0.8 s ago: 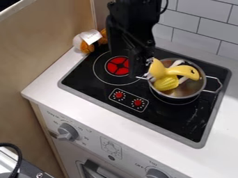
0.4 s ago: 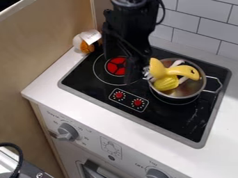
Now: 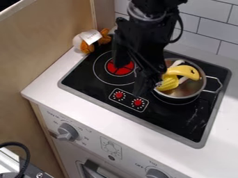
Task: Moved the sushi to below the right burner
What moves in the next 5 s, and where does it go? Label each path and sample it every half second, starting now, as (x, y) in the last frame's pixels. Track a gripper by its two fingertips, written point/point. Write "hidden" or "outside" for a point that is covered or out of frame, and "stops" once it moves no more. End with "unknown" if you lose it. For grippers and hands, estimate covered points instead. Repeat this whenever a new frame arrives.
plush shrimp sushi: (91, 41) (91, 41) (91, 41) (91, 41) (91, 41) (91, 41) (91, 41) (91, 41) (90, 41) (88, 43) (81, 48)
black robot gripper: (137, 95)/(118, 67) (128, 81)/(115, 59) (119, 67)/(112, 51) (102, 57)/(99, 42) (95, 60)/(95, 42) (93, 59)/(94, 40) (93, 58)/(94, 39) (91, 60)/(91, 40) (88, 61)/(88, 41) (86, 62)/(84, 43) (84, 67)/(83, 47)

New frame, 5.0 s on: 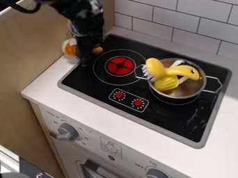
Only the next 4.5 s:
plush shrimp sushi: (81, 48) (88, 47) (95, 47) (113, 65) (146, 94) (169, 116) (185, 133) (189, 140) (182, 139) (171, 130)
black robot gripper: (84, 67)/(83, 47) (92, 61)/(88, 47) (98, 60)/(95, 47) (117, 80)/(113, 60) (151, 108)/(144, 86) (177, 127)/(166, 104) (197, 144)/(182, 120) (202, 154)/(184, 126) (194, 151)/(175, 119) (187, 139)/(167, 109)

